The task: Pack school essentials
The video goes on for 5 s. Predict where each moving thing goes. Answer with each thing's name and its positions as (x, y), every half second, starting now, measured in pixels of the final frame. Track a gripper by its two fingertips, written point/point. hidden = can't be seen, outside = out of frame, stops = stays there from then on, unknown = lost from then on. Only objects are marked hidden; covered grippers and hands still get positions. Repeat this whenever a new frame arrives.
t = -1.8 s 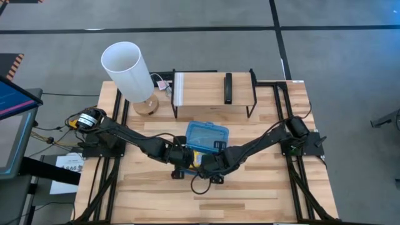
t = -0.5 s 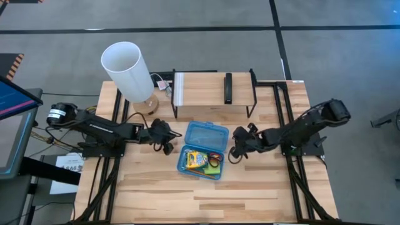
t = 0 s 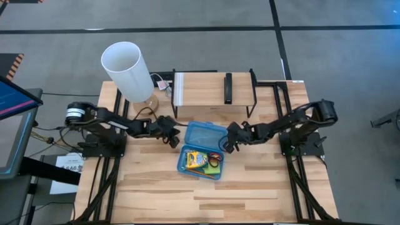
blue plastic pencil box: (204, 150) (201, 150) (202, 156) (201, 169) (202, 175) (204, 176) (205, 178) (205, 178) (201, 172) stops
yellow crayon box: (197, 159) (196, 162) (198, 170) (197, 177) (196, 179) (197, 179) (197, 179) (196, 179) (194, 168) stops
robot's left gripper: (179, 132)/(179, 132) (183, 136)/(183, 136) (183, 135)/(183, 135) (184, 138)/(184, 138) (185, 148)/(185, 148) (183, 171)/(183, 171) (190, 188)/(190, 188) (188, 189)/(188, 189) (184, 173)/(184, 173) stops
robot's right gripper: (227, 136)/(227, 136) (221, 133)/(221, 133) (219, 134)/(219, 133) (215, 139)/(215, 139) (214, 151)/(214, 151) (217, 161)/(217, 160) (218, 166)/(218, 165) (220, 169)/(220, 168) (218, 167)/(218, 167) (211, 176)/(211, 176) (211, 175)/(211, 174)

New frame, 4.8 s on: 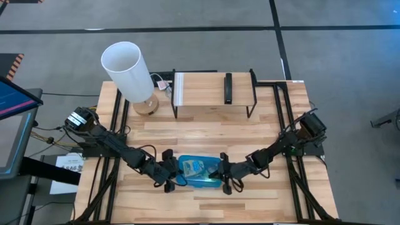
robot's left gripper: (183, 171)/(183, 171) (184, 171)/(184, 171) (174, 155)/(174, 155) (162, 135)/(162, 135) (158, 134)/(158, 134) (156, 125)/(156, 125) (156, 127)/(156, 127) (156, 126)/(156, 126) (156, 127)/(156, 127) (158, 130)/(158, 130) (159, 131)/(159, 131)
robot's right gripper: (211, 175)/(211, 175) (213, 171)/(213, 171) (223, 157)/(223, 157) (237, 140)/(237, 140) (243, 129)/(243, 129) (249, 122)/(249, 121) (251, 118)/(251, 118) (250, 116)/(250, 115) stops

